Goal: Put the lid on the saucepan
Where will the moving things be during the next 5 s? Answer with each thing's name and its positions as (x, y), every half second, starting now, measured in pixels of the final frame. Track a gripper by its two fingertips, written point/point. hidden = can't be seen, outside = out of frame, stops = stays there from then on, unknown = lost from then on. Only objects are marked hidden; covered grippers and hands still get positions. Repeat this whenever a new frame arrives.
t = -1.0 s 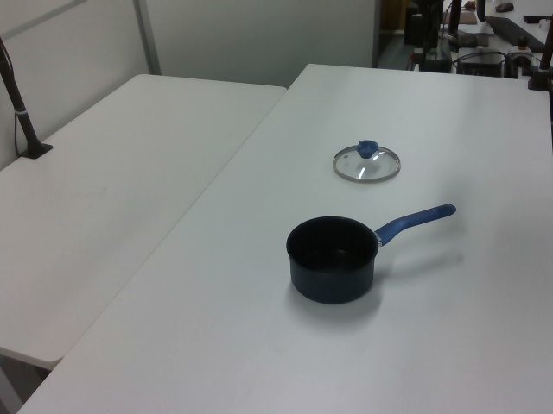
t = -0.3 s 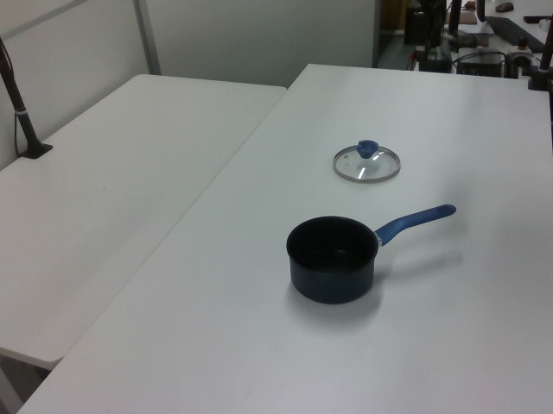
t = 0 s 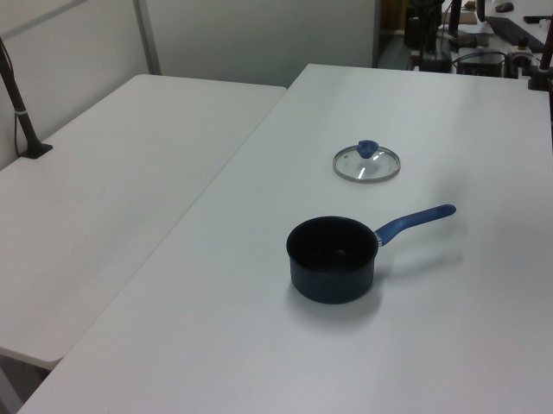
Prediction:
glass lid with blue knob: (366, 162) (366, 162) (366, 162) (366, 162) (366, 163) (364, 159) (363, 149) (362, 140) (354, 147) (344, 167) (336, 196)
gripper: (431, 51)/(418, 66) (404, 77)/(389, 92) (382, 111)/(364, 127) (374, 140)/(359, 157) (372, 146)/(357, 164) (370, 152)/(361, 163) (368, 141)/(359, 150) (367, 134)/(359, 143) (360, 141)/(351, 151) (349, 159)/(340, 170) (339, 182)/(330, 195)

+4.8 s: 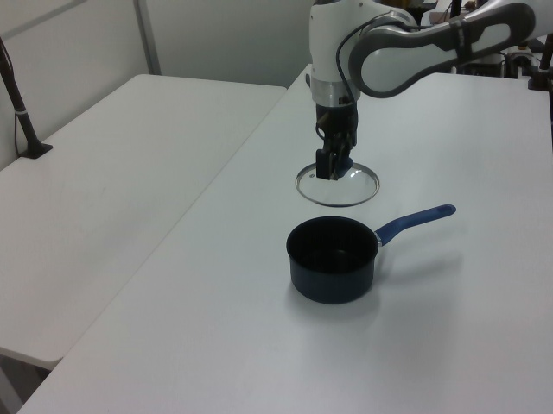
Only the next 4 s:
glass lid with blue knob: (337, 183) (336, 214) (335, 238) (333, 243) stops
gripper: (342, 174)/(333, 186) (339, 197)/(330, 210) (339, 228)/(330, 244) (336, 233)/(328, 249) (335, 232)/(326, 248) (335, 219)/(319, 248) (354, 152)/(337, 173) (395, 86)/(384, 103) (406, 69)/(395, 84)

